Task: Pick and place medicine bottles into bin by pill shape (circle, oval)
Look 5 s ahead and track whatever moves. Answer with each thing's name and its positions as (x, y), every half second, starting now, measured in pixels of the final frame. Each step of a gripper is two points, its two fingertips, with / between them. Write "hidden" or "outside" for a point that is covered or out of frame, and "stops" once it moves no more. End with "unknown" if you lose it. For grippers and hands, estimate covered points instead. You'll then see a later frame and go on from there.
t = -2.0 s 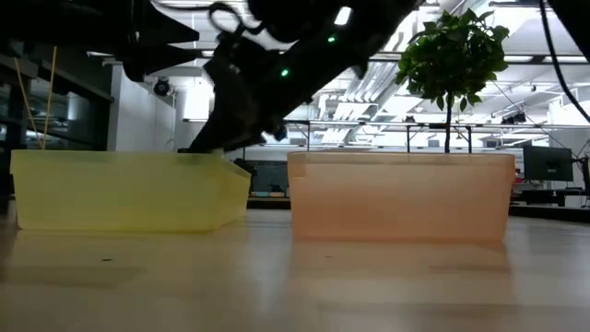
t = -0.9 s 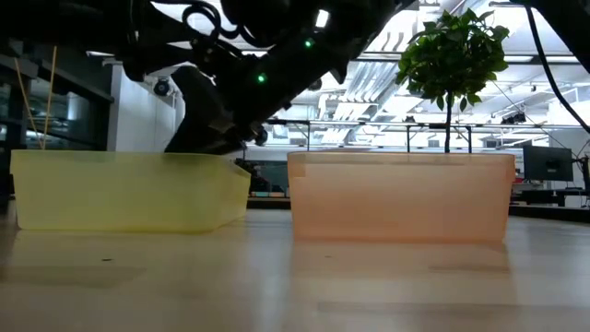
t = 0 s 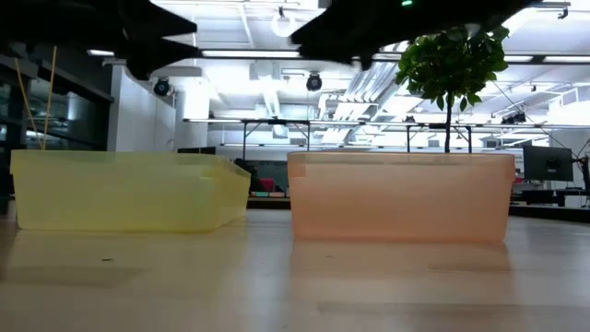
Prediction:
robot's left gripper: (197, 47)/(197, 29) (197, 23)/(187, 1) (196, 18)/outside (197, 21)/outside (186, 35)/(162, 0) (43, 80)/outside (23, 166)/outside outside outside (11, 59)/outside (99, 38)/(70, 29)
robot's right gripper: (292, 41)/(299, 52) (340, 6)/(342, 22) (337, 11)/(340, 24) (337, 12)/(340, 26) (337, 16)/(340, 30) (337, 16)/(340, 30) (337, 17)/(340, 31) stops

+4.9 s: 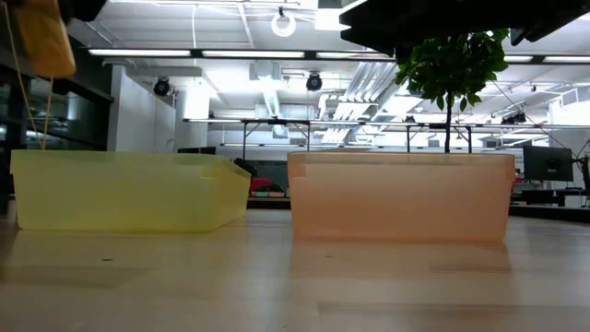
amber pill bottle: (43, 30) (74, 51) (95, 68) (145, 109) hidden hidden hidden hidden hidden hidden hidden
robot's left gripper: (94, 30)/(63, 19) (118, 55)/(94, 47) (120, 59)/(97, 52) (172, 120)/(167, 120) (180, 166)/(178, 165) (169, 176)/(167, 176) (170, 176)/(167, 176) (188, 134)/(184, 130) (211, 2)/outside outside outside
robot's right gripper: (337, 21)/(340, 35) (337, 23)/(340, 36) (337, 23)/(340, 36) (336, 35)/(340, 49) (336, 35)/(340, 48) (336, 34)/(340, 48) (336, 34)/(340, 48) (336, 35)/(340, 48) (336, 36)/(340, 49) (336, 35)/(340, 49) (336, 29)/(340, 43)

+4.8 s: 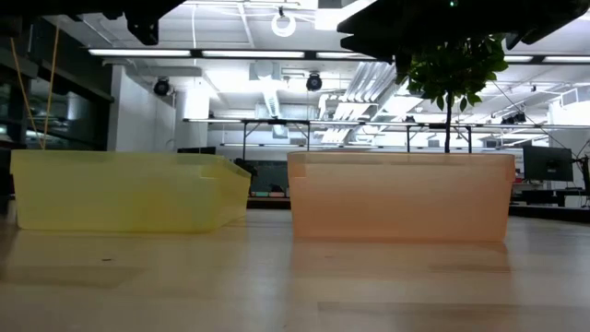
robot's right gripper: (336, 29)/(340, 43) (336, 29)/(340, 43) (336, 30)/(340, 44) (336, 29)/(340, 44) (346, 14)/(343, 36) (503, 51)/(492, 79) outside outside outside outside outside

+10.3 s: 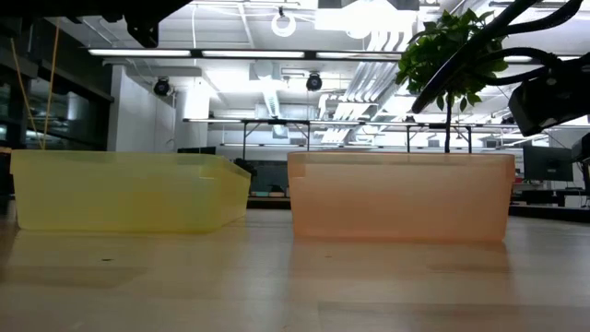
pink pill bottle: hidden hidden (507, 112) (336, 61) (204, 83) (155, 131) (158, 160) (162, 197) stops
robot's left gripper: outside outside (194, 1)/outside (194, 3)/outside (195, 8)/outside (195, 10)/outside (195, 10)/outside (195, 10)/outside (193, 7)/outside (192, 1)/outside outside
robot's right gripper: outside outside (483, 81)/(476, 89) (290, 31)/(286, 40) (181, 46)/(183, 54) (138, 101)/(143, 106) (141, 129)/(149, 135) (144, 118)/(156, 126) (249, 77)/(250, 85) (324, 3)/(320, 22) (322, 1)/(319, 19)

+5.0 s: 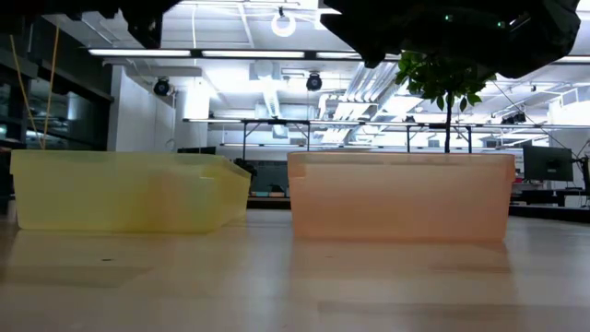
pale translucent pill bottle: hidden hidden hidden hidden hidden hidden hidden (67, 7) (84, 57) (112, 139) (122, 163)
robot's left gripper: outside outside outside outside outside outside outside outside (121, 85)/(104, 86) (133, 128)/(119, 129) (140, 147)/(128, 149)
robot's right gripper: (322, 1)/(319, 19) (321, 5)/(318, 23) (321, 10)/(317, 27) (320, 12)/(317, 29) (320, 12)/(317, 29) (320, 12)/(317, 29) (320, 16)/(317, 32) (318, 23)/(317, 39) (318, 27)/(317, 42) stops

